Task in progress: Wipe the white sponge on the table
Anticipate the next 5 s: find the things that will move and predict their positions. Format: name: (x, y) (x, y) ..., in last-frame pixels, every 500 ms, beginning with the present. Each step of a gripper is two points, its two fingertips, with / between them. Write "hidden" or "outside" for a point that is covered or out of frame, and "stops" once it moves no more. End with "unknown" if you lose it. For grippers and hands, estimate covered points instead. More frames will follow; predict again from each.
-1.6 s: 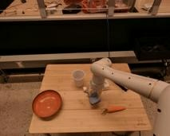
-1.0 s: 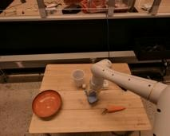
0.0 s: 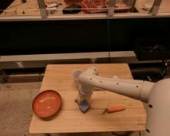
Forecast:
blue-grey sponge cloth: (84, 105) (88, 107) (93, 109) (97, 109) (94, 104) (90, 107) (86, 110) (85, 113) (84, 114) (89, 119) (95, 119)
robot's right gripper: (84, 104)/(82, 104) (83, 110)/(82, 110) (93, 113)/(92, 114) (97, 107)/(96, 107) (96, 102)/(95, 102) (90, 105)/(89, 105) (86, 108)/(85, 108) (85, 111)/(84, 111) (87, 112)/(86, 112) (91, 116)/(90, 116) (99, 121)/(98, 120)

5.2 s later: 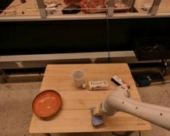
blue-grey sponge cloth: (97, 118) (100, 109) (97, 104) (89, 102) (86, 107) (86, 116) (89, 121) (96, 121) (102, 113) (99, 104) (90, 103)
robot's right gripper: (101, 117)/(99, 117) (105, 109)/(104, 108) (100, 102)/(99, 102) (93, 100)/(92, 100) (84, 104)/(83, 104) (84, 113)/(83, 113) (93, 120)/(92, 120) (100, 120)/(99, 120) (106, 112)/(105, 112) (103, 104)/(102, 104) (93, 103)/(92, 103)

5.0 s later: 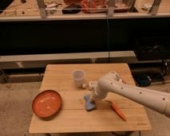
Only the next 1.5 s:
blue-grey sponge cloth: (90, 103) (82, 107) (84, 114) (87, 121)
robot's right gripper: (93, 103)/(92, 103) (85, 105)/(84, 105) (84, 114)/(83, 114) (92, 121)/(90, 122)

